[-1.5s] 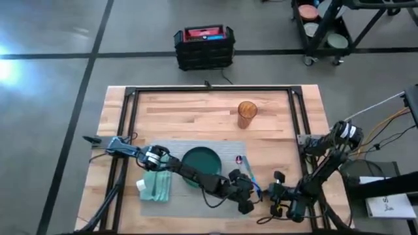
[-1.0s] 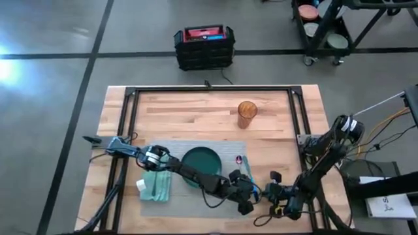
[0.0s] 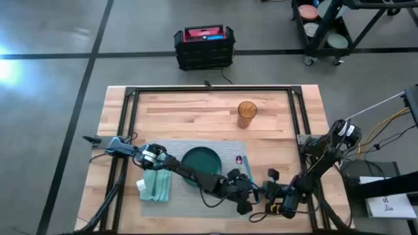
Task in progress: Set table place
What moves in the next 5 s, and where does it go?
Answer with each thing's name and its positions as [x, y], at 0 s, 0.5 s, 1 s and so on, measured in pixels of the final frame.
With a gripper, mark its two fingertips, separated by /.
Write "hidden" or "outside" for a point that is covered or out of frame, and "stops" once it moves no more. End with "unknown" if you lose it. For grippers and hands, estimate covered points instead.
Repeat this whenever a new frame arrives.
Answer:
iridescent table knife: [251, 179] [251, 179] [250, 179] [250, 179] [249, 179] [247, 182] [247, 187] [248, 190] stops
left gripper: [252, 187]/[253, 190] [254, 187]/[255, 192] [256, 187]/[256, 194] [256, 186]/[254, 193] [253, 183]/[249, 189] [251, 186]/[246, 191] [251, 192]/[245, 196] [252, 196]/[245, 199] stops
right gripper: [252, 189]/[252, 191] [252, 189]/[252, 191] [252, 189]/[252, 191] [251, 189]/[251, 191] [251, 189]/[251, 192] [251, 192]/[251, 195] [255, 197]/[255, 200] [255, 201]/[255, 204] stops

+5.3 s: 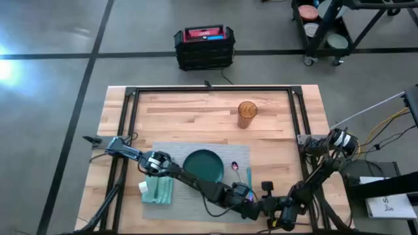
iridescent table knife: [250, 191] [251, 191] [250, 190] [250, 190] [251, 191] [254, 191] [259, 195] [261, 198] [263, 200] [262, 200] [260, 198]
right gripper: [253, 203]/[253, 206] [253, 203]/[253, 206] [253, 203]/[253, 206] [252, 203]/[252, 206] [252, 204]/[252, 206] [254, 204]/[254, 206] [260, 202]/[261, 206] [262, 196]/[264, 203] [265, 189]/[267, 201] [266, 195]/[268, 202] [264, 195]/[265, 198]

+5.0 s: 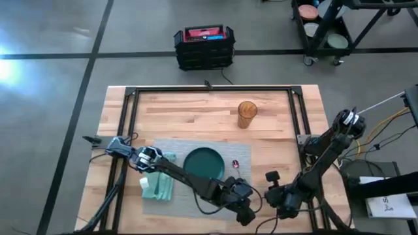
iridescent table knife: [260, 198] [255, 194] [257, 191] [248, 187] [240, 182] [232, 179] [230, 180] [230, 180] [230, 181] [231, 178] [233, 178]
left gripper: [249, 200]/[248, 202] [243, 190]/[242, 198] [234, 186]/[236, 197] [220, 193]/[221, 204] [206, 201]/[207, 210] [193, 206]/[194, 215] [190, 202]/[192, 210] stops
right gripper: [264, 195]/[265, 198] [259, 193]/[260, 195] [261, 191]/[262, 193] [250, 188]/[252, 190] [239, 186]/[241, 188] [230, 184]/[233, 186] [228, 185]/[231, 187] [228, 186]/[231, 187] [228, 186]/[231, 188] [229, 184]/[232, 186] [231, 183]/[234, 183]

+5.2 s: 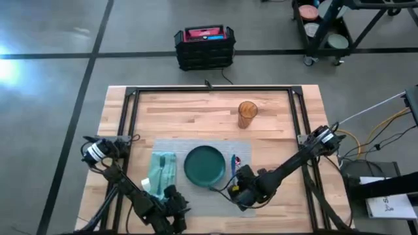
right gripper: [233, 181]/[236, 182] [233, 179]/[237, 180] [233, 180]/[239, 181] [233, 181]/[240, 183] [234, 176]/[240, 178] [234, 174]/[240, 176] [234, 169]/[241, 172] [238, 147]/[246, 149] [242, 119]/[254, 121] [240, 114]/[254, 116] [245, 118]/[260, 121]

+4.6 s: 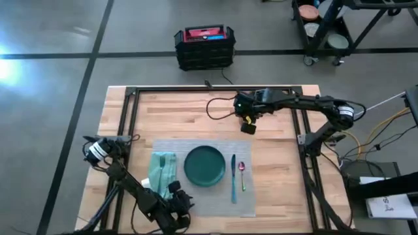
amber drinking cup: [246, 114] [253, 120] [260, 126] stops
left gripper: [193, 197]/[195, 204] [193, 197]/[195, 204] [193, 197]/[195, 204] [193, 196]/[195, 204] [191, 195]/[193, 202] [185, 190]/[186, 196] [177, 181]/[179, 186] [166, 151]/[167, 154] [158, 134]/[158, 136] [157, 138]/[157, 140] [159, 146]/[159, 148]
right gripper: [239, 113]/[254, 116] [246, 119]/[261, 122] [253, 125]/[268, 128] [253, 126]/[271, 129] [252, 136]/[269, 139] [252, 161]/[263, 166] [252, 178]/[258, 183] [257, 161]/[259, 164] [261, 147]/[261, 149] [263, 141]/[263, 143] [265, 141]/[265, 142]

